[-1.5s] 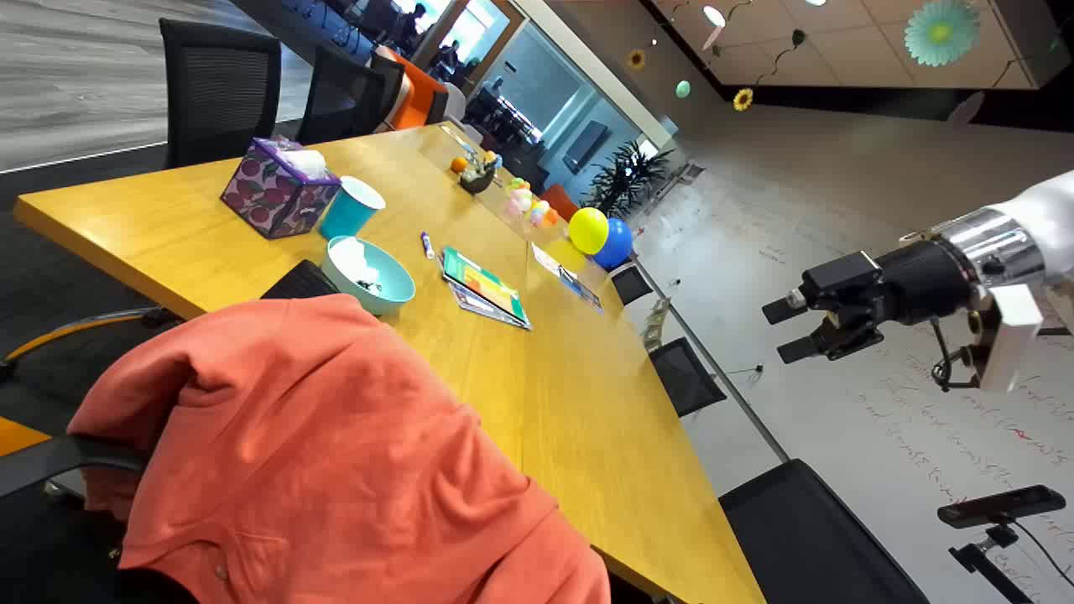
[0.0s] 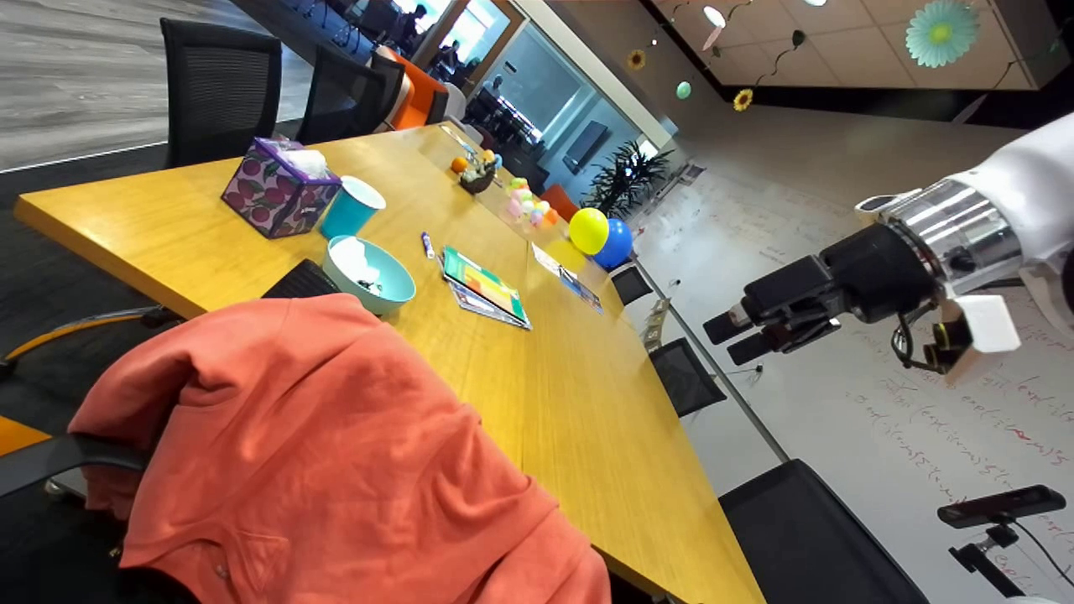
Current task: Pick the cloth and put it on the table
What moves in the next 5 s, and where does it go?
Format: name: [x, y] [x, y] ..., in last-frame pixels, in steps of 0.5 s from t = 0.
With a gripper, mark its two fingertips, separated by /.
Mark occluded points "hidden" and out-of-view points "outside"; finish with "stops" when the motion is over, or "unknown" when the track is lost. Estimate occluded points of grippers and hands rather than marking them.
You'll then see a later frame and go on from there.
coral orange sweatshirt: [332, 466] [332, 466] [332, 466] [332, 466] [332, 466] [332, 466] [332, 466] [332, 466] [338, 465] [380, 452] [433, 438]
gripper: [729, 354]/[709, 334] [660, 363]/[633, 352] [657, 363]/[629, 351] [599, 381]/[564, 372] [544, 401]/[499, 394] [519, 416]/[469, 413] [495, 421]/[458, 420] [474, 420]/[468, 420] [475, 415]/[472, 415] [568, 343]/[566, 342] [648, 314]/[647, 313]

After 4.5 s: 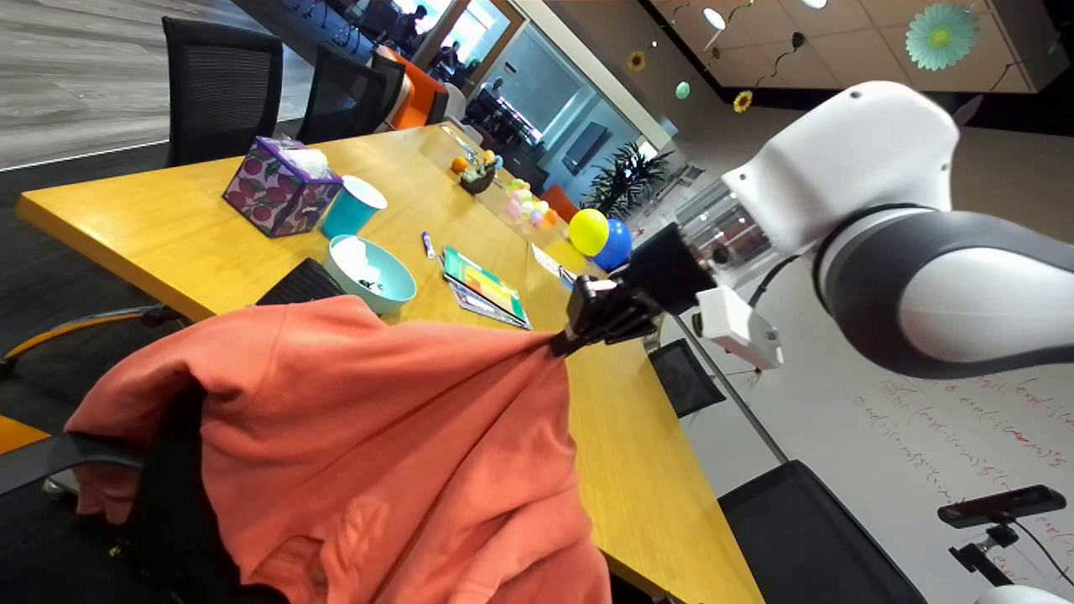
coral orange sweatshirt: [376, 453] [429, 439] [455, 428] [483, 408] [498, 408] [500, 413] [502, 412] [522, 410] [552, 411] [578, 412] [588, 417]
gripper: [558, 348]/[556, 347] [649, 314]/[647, 313] [646, 315]/[644, 313] [663, 306]/[661, 305] [693, 307]/[692, 306] [698, 311]/[697, 309] [694, 315]/[693, 314] [690, 323]/[689, 322] [682, 316]/[682, 315] stops

